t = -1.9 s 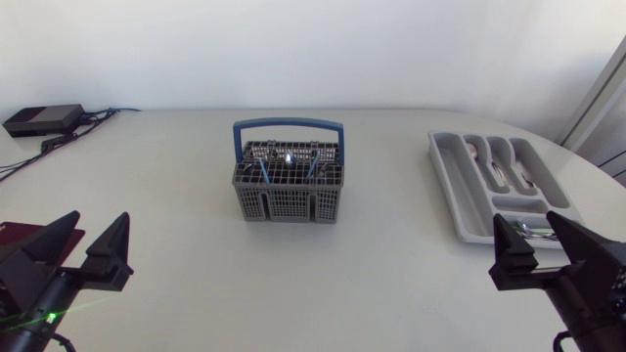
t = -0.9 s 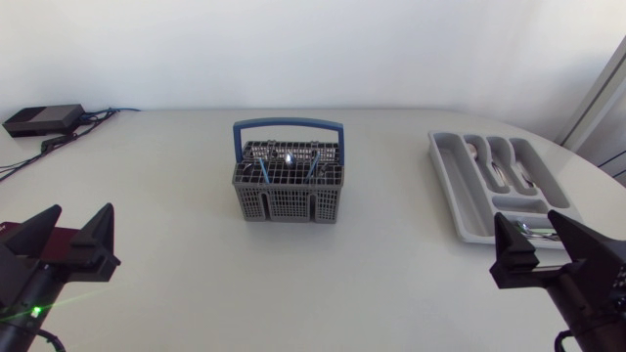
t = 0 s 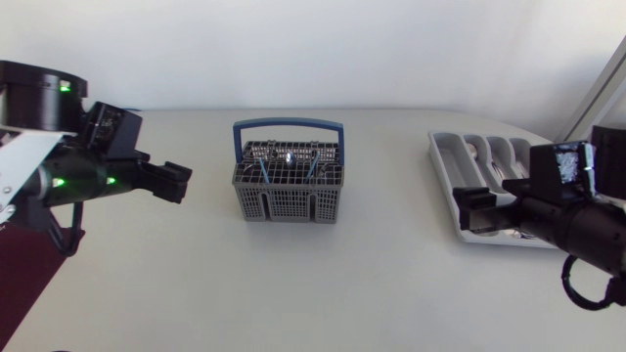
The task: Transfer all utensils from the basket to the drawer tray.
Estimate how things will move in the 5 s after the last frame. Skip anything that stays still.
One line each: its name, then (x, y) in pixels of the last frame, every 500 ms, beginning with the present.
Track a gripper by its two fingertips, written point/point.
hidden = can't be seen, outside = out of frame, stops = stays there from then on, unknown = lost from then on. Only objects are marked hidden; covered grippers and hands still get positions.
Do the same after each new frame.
small metal spoon: (253, 183) (253, 183) hidden hidden hidden hidden hidden (316, 163) (342, 184) (358, 198) (359, 203)
robot's left gripper: (149, 156)/(194, 173) (210, 147)/(243, 173) (237, 154)/(258, 176) (241, 157)/(249, 166) (246, 161)/(246, 162) (238, 138)/(239, 139) (225, 91)/(226, 92) (307, 141)/(308, 142) (346, 172)/(347, 173) stops
robot's right gripper: (450, 193)/(503, 186) (405, 211)/(446, 194) (396, 217)/(435, 198) (396, 216)/(435, 197) (398, 216)/(437, 197) (402, 215)/(442, 191) (403, 214)/(444, 181) (385, 216)/(424, 177) (357, 217)/(391, 182) (352, 210)/(371, 191) (355, 206)/(359, 202)

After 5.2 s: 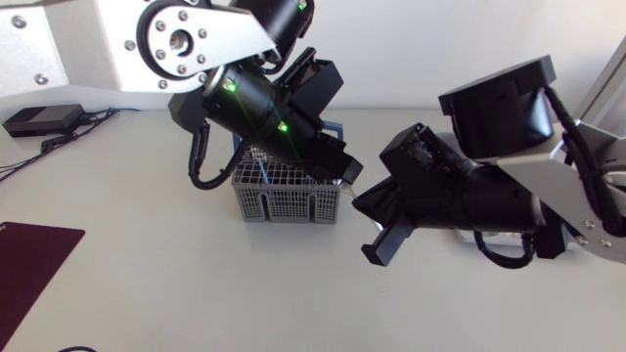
small metal spoon: (360, 204) (371, 219) (459, 222) (522, 231) (539, 230) (543, 231) (543, 231) hidden hidden hidden hidden
robot's left gripper: (344, 172)/(348, 175) (314, 128)/(341, 139) (294, 118)/(320, 133) (291, 141)/(313, 161) (256, 143)/(276, 167) (242, 161)/(259, 185) (242, 160)/(259, 184) (255, 169)/(268, 185) (265, 166)/(271, 173) (270, 166)/(271, 167) (266, 140)/(266, 141)
robot's right gripper: (353, 207)/(355, 205) (364, 226)/(365, 225) (449, 227)/(450, 225) (514, 236)/(515, 234) (540, 235)/(540, 234) (545, 236)/(549, 214) (511, 225)/(523, 194) (452, 238)/(465, 204) (422, 244)/(436, 208) (395, 246)/(410, 209) (380, 253)/(395, 215)

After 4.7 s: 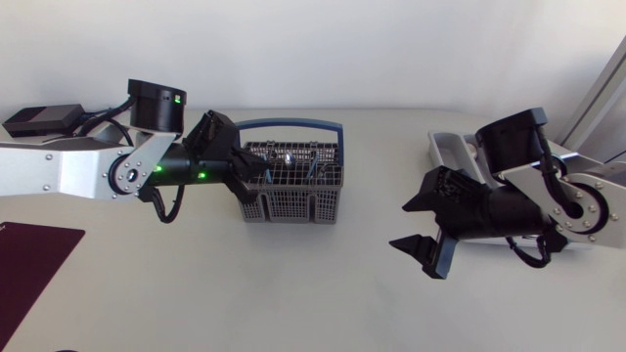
blue chopstick: (270, 183) (283, 178) (296, 173) (313, 174) (324, 179) (328, 179) (385, 186) (443, 194) (451, 194) (460, 194) (466, 194)
robot's left gripper: (270, 163)/(271, 163) (259, 121)/(260, 122) (269, 113)/(269, 113) (309, 138)/(309, 138) (321, 141)/(322, 141) (322, 138)/(325, 139) (296, 73)/(311, 72) (307, 129)/(325, 145) (306, 148)/(320, 168) (305, 146)/(319, 166) (311, 153)/(324, 170)
robot's right gripper: (389, 248)/(404, 211) (375, 254)/(390, 215) (360, 223)/(380, 184) (326, 212)/(346, 181) (320, 209)/(331, 194) (324, 202)/(325, 200) (367, 221)/(368, 220) (449, 210)/(449, 210) (471, 187)/(471, 187) (461, 196)/(465, 196) (451, 201)/(468, 200)

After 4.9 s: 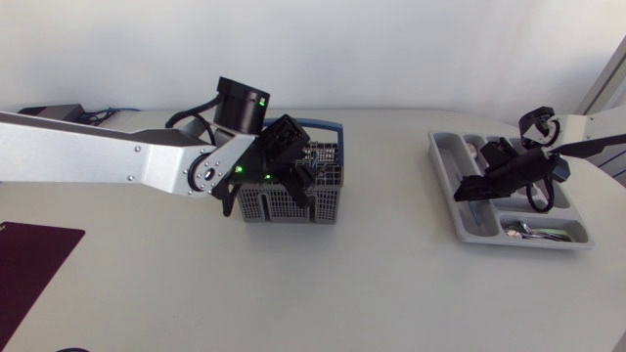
blue chopstick: (308, 180) (308, 180) (308, 180) (308, 155) (318, 148) (330, 160) (337, 169) (345, 176) (358, 188) (441, 172) (461, 176)
robot's left gripper: (308, 153)/(322, 172) (317, 158)/(322, 164) (319, 158)/(320, 158) (318, 122)/(318, 122) (321, 114)/(322, 114) (332, 126)/(333, 126) (335, 128)/(336, 128) (332, 126)/(335, 126) (287, 54)/(301, 46) (286, 94)/(305, 101) (300, 134)/(317, 150)
robot's right gripper: (451, 202)/(467, 201) (441, 202)/(460, 200) (439, 191)/(464, 185) (414, 181)/(440, 167) (361, 188)/(386, 161) (335, 197)/(355, 174) (331, 195)/(341, 185) (335, 190)/(336, 189) (360, 206)/(361, 206) (448, 182)/(449, 182) (459, 189)/(460, 189)

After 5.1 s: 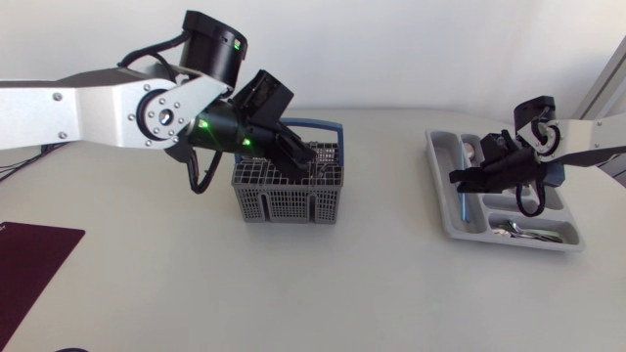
blue chopstick: (462, 178) (455, 195) (453, 201) stops
small metal spoon: (320, 183) hidden hidden hidden hidden hidden hidden hidden (332, 162) (334, 164) (339, 166)
robot's left gripper: (301, 139)/(318, 156) (315, 151)/(331, 168) (322, 160)/(334, 178) (323, 165)/(332, 177) (327, 165)/(329, 169) (326, 166)/(326, 167) (327, 152)/(327, 153) (329, 136)/(330, 137) (328, 140)/(329, 141) (324, 126)/(325, 126) (327, 135)/(327, 135)
robot's right gripper: (459, 192)/(459, 192) (448, 195)/(470, 196) (443, 188)/(474, 189) (443, 190)/(476, 191) (439, 192)/(472, 192) (435, 191)/(468, 190) (429, 193)/(462, 192) (423, 183)/(456, 178) (392, 173)/(426, 157) (353, 180)/(382, 159) (334, 181)/(355, 165)

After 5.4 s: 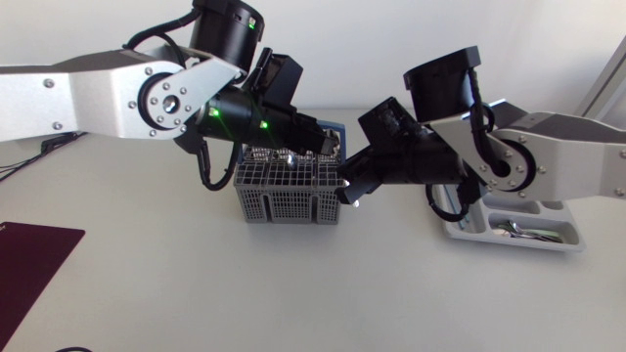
small metal spoon: (342, 168) (344, 165) (349, 171) (390, 190) (492, 196) (524, 207) (534, 220) (532, 232) stops
robot's left gripper: (328, 137)/(328, 137) (323, 133)/(326, 135) (304, 109)/(327, 116) (273, 58)/(305, 65) (271, 98)/(300, 109) (271, 114)/(298, 125) (271, 136)/(297, 147) (276, 155)/(297, 164) (282, 156)/(300, 161) (292, 153)/(302, 156) (298, 156)/(300, 157)
robot's right gripper: (337, 172)/(348, 164) (338, 170)/(339, 169) (340, 175)/(340, 175) (388, 199)/(388, 199) (489, 202)/(490, 201) (529, 223)/(529, 223) (534, 229)/(537, 219) (533, 222)/(548, 192) (506, 228)/(523, 196) (478, 236)/(495, 201) (476, 235)/(493, 199)

